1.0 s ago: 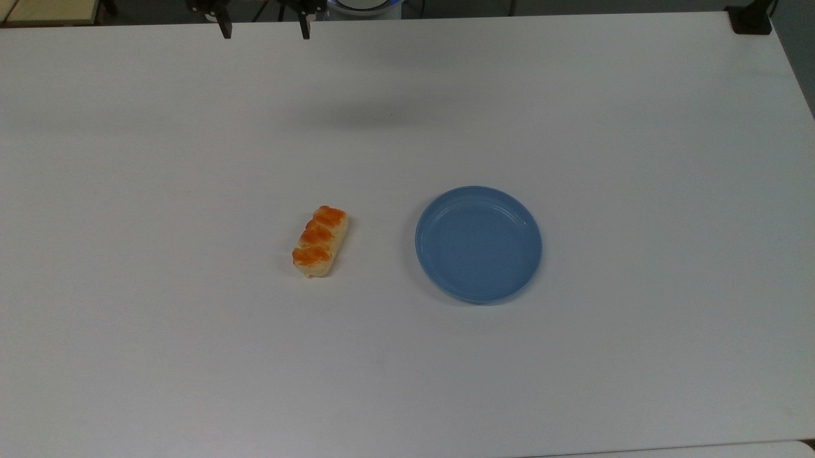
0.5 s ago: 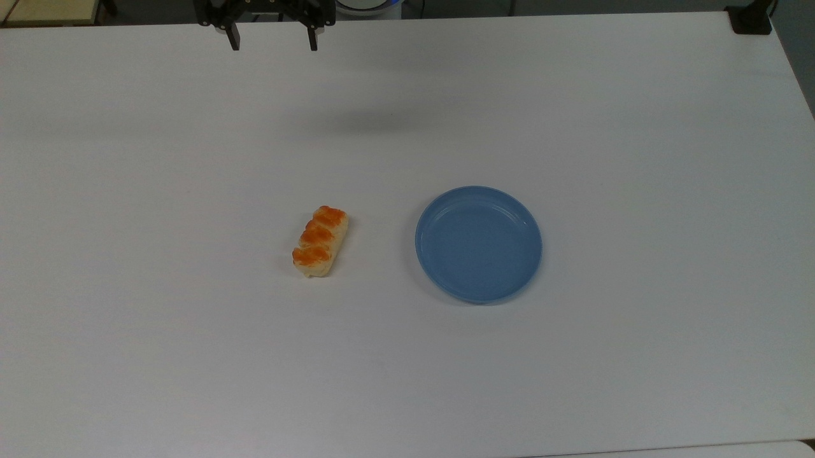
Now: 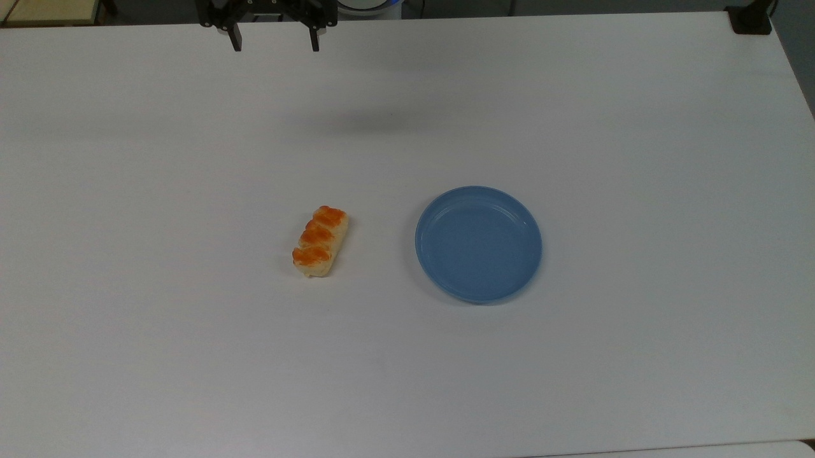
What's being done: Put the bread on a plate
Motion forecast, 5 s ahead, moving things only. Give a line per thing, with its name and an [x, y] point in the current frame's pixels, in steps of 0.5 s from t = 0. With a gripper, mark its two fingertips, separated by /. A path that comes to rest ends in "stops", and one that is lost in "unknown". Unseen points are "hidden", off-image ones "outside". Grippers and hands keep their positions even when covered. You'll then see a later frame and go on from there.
golden braided bread: [321, 240] [321, 240] [321, 240] [321, 240] [321, 240] [321, 241] [321, 242] [358, 244] [451, 236] [496, 238] [495, 240]
gripper: [244, 51]/[313, 51] [246, 52]/[315, 51] [252, 67]/[321, 64] [258, 113]/[325, 117] [277, 190]/[335, 202] [294, 213]/[347, 228] [306, 241]/[347, 254] [334, 249]/[356, 255] [449, 236]/[474, 240] [481, 238]/[515, 243] [452, 235]/[509, 246]

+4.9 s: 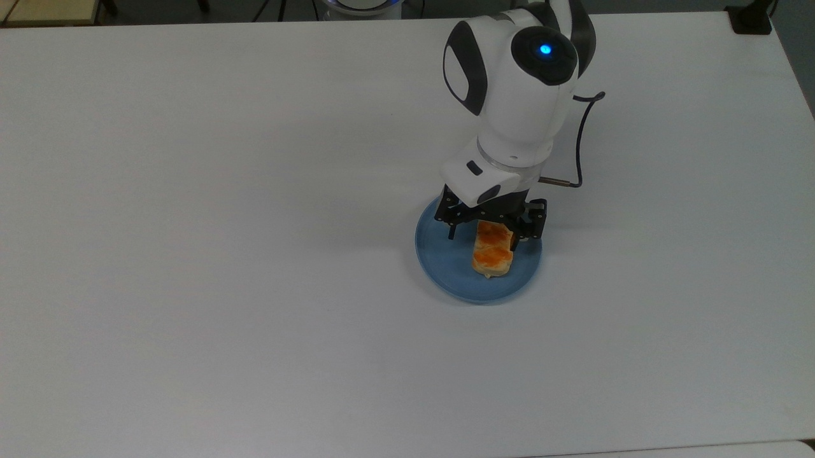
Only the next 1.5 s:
gripper: [458, 238]/[514, 248] [357, 147]/[419, 165] [275, 111]/[341, 122] [260, 106]/[327, 114]

